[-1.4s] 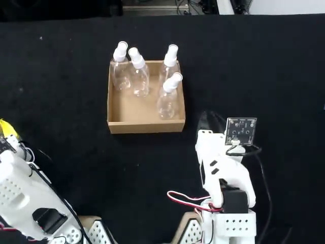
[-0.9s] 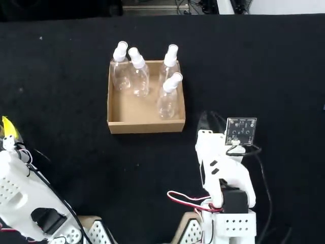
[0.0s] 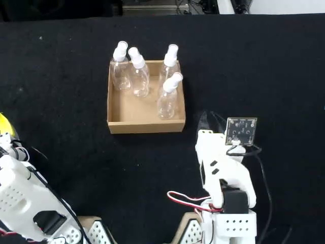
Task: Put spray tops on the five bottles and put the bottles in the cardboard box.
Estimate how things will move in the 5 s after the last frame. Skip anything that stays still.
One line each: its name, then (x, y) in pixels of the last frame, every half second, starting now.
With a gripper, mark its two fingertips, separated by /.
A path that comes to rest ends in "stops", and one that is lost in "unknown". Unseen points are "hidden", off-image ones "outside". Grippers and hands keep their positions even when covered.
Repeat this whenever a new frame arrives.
clear spray bottle: hidden hidden (2, 119) (51, 93) (96, 90) (106, 92) (116, 94) (126, 96) stops
left gripper: (0, 128)/(0, 113) (0, 128)/(1, 114) (0, 118)/(4, 105) (37, 85)/(64, 77) (81, 81)/(113, 78) (94, 82)/(123, 81) (106, 83)/(133, 84) (119, 84)/(143, 87) (121, 84)/(146, 88) stops

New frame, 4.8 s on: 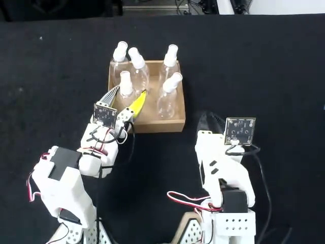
left gripper: (120, 85)/(146, 90) (118, 79)/(145, 85) (115, 72)/(143, 78) (87, 78)/(105, 80) (65, 105)/(70, 104) (69, 141)/(73, 140) (70, 156)/(74, 155) stops
right gripper: (205, 112)/(210, 112) (205, 112)/(210, 112) (205, 112)/(210, 112) (205, 112)/(210, 112) (206, 121)/(211, 121) (207, 146)/(212, 147) (207, 163)/(212, 164) stops

